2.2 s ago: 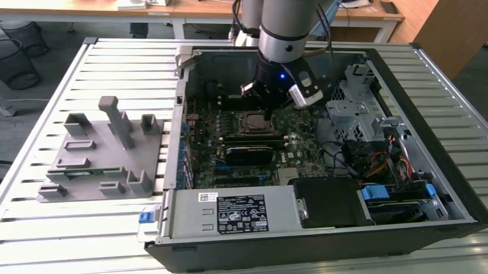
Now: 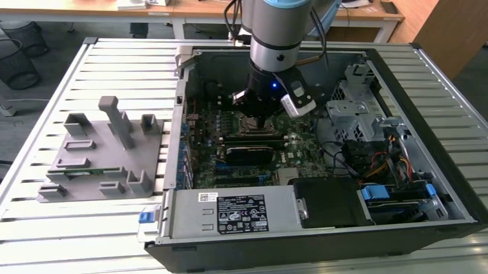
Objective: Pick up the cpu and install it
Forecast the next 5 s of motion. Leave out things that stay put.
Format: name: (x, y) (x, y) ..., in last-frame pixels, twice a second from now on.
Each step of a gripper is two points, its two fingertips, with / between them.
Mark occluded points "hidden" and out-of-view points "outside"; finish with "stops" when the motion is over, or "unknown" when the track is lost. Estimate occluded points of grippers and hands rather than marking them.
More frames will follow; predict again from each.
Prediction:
gripper: (259, 128)/(259, 128) (258, 128)/(257, 128) (256, 129)/(255, 129) (253, 130)/(253, 130) (251, 132)/(251, 132) (250, 134)/(250, 134) (249, 136)/(249, 136) stops

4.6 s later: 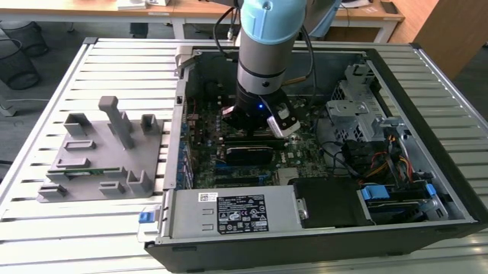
gripper: (249, 137)/(249, 137) (248, 137)/(248, 137) (246, 137)/(246, 137) (244, 137)/(244, 137) (243, 137)/(242, 137) (241, 137)/(241, 137) (241, 136)/(241, 136) stops

